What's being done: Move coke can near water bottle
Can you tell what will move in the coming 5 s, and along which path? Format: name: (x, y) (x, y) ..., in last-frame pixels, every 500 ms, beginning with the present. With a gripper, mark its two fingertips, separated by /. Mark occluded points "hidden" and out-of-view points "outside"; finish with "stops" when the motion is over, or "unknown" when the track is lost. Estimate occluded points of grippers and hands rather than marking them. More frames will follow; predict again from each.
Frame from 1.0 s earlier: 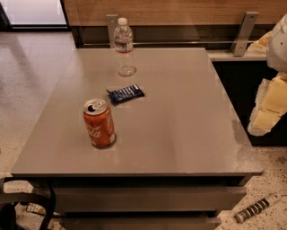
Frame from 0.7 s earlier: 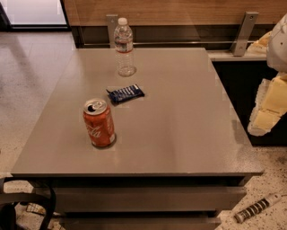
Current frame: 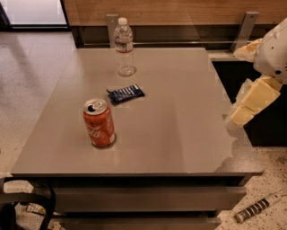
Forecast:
robot gripper: (229, 124)/(235, 54) (202, 124)/(214, 60) (178, 125)/(194, 62) (166, 126)/(186, 64) (157, 126)/(177, 66) (136, 128)/(158, 67) (117, 131)/(140, 69) (105, 137)/(129, 75) (99, 145)/(124, 84) (92, 146)/(116, 87) (82, 141)/(104, 93)

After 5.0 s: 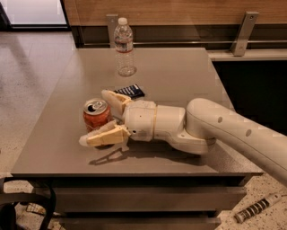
red coke can: (99, 123) (99, 122) (98, 122) (99, 119) (104, 108) (115, 83) (129, 66) (140, 59) (148, 61) (150, 61) (151, 62)
robot gripper: (82, 141)/(104, 93) (82, 131)/(98, 99) (82, 125)/(95, 102) (82, 122)/(96, 99) (88, 109)/(102, 88) (100, 82)/(114, 64) (115, 63)/(128, 49) (127, 55)/(140, 43) (137, 57)/(150, 47) (139, 57)/(151, 46) (140, 58)/(152, 47)

